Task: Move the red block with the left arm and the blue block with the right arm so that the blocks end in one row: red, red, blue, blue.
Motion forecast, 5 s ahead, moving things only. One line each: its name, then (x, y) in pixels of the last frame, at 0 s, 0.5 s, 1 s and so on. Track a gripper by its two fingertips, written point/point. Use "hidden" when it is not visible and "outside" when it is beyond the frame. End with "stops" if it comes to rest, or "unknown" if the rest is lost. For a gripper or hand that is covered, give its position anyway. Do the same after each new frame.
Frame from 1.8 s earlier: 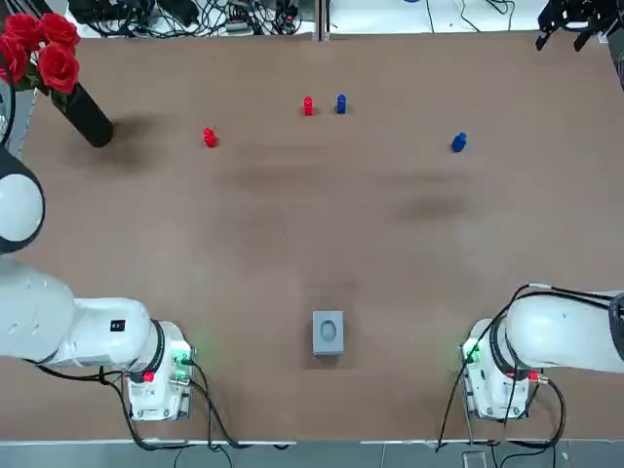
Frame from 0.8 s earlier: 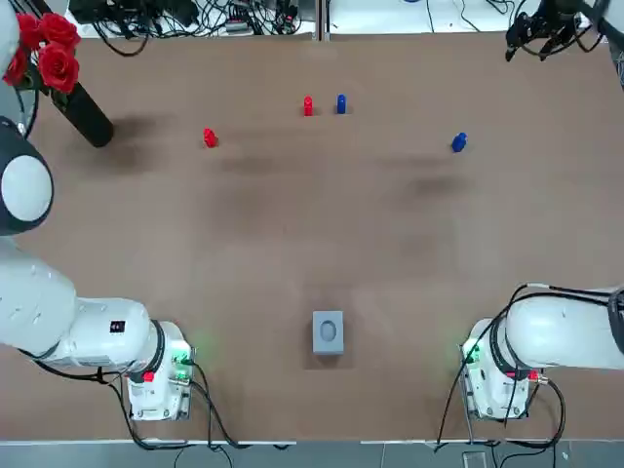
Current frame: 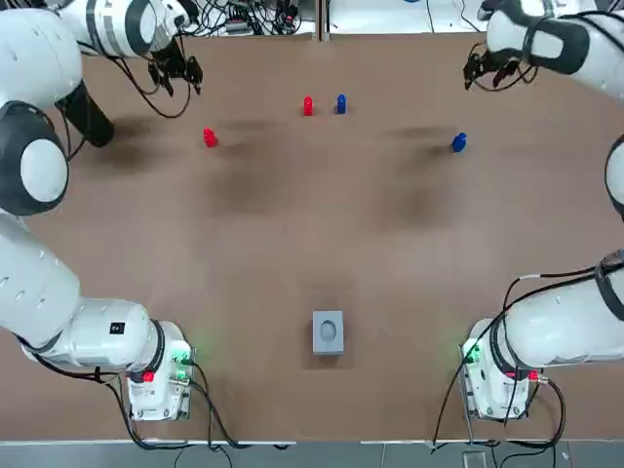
red block: (210, 137) (210, 137) (210, 137) (210, 137) (209, 137) (210, 135) (219, 130) (229, 125) (241, 120) (252, 117) (262, 116)
blue block: (459, 142) (459, 142) (459, 142) (459, 142) (459, 142) (459, 142) (459, 142) (459, 142) (457, 141) (449, 138) (437, 134)
left gripper: (172, 96)/(199, 95) (181, 109)/(204, 108) (190, 122)/(209, 121) (199, 136)/(215, 135) (201, 135)/(213, 133) (205, 133)/(214, 132) (213, 128)/(223, 126) (223, 123)/(233, 121) (236, 120)/(245, 117) (247, 116)/(257, 113) (257, 114)/(267, 113)
right gripper: (467, 90)/(494, 87) (464, 104)/(488, 101) (461, 119)/(481, 115) (458, 134)/(475, 130) (457, 136)/(472, 134) (456, 138)/(469, 138) (456, 139)/(467, 140) (456, 139)/(466, 141) (453, 138)/(462, 140) (445, 135)/(455, 137) (433, 130)/(443, 132)

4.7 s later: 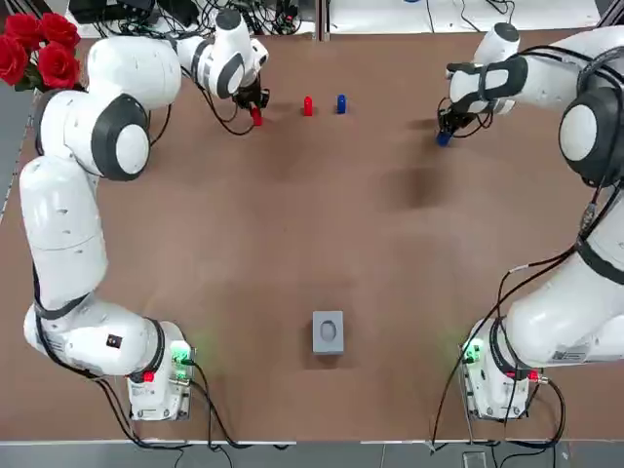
red block: (256, 116) (265, 116) (270, 113) (274, 111) stops
blue block: (444, 137) (433, 132) (424, 129) (411, 126) (400, 121) (392, 116) (385, 114) (377, 112) stops
left gripper: (252, 115)/(261, 112) (260, 114)/(270, 113) (265, 111)/(275, 109) (269, 109)/(279, 108) (269, 107)/(282, 106) (264, 101)/(284, 100) (252, 75)/(278, 74) (223, 47)/(252, 48) (183, 27)/(215, 29) outside outside
right gripper: (440, 133)/(449, 135) (429, 128)/(439, 130) (420, 125)/(430, 128) (407, 121)/(417, 124) (396, 117)/(406, 119) (387, 112)/(397, 114) (380, 109)/(390, 112) (373, 107)/(384, 110) (370, 106)/(382, 110) (365, 106)/(384, 111) (372, 91)/(397, 97)

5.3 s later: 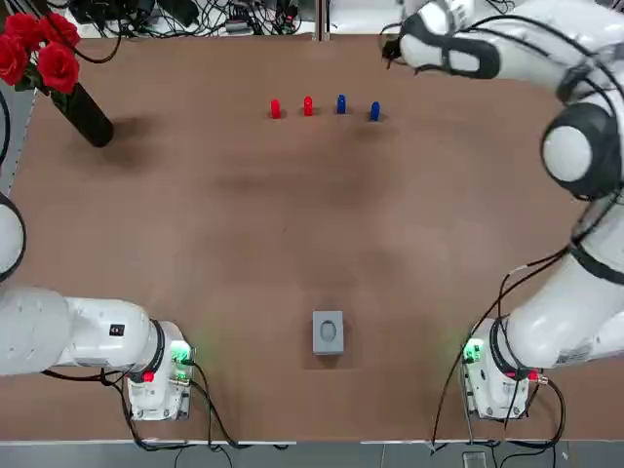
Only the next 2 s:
right gripper: (388, 68)/(414, 75) (455, 47)/(488, 50) (505, 36)/(542, 36) (526, 35)/(563, 34) (534, 29)/(571, 28)

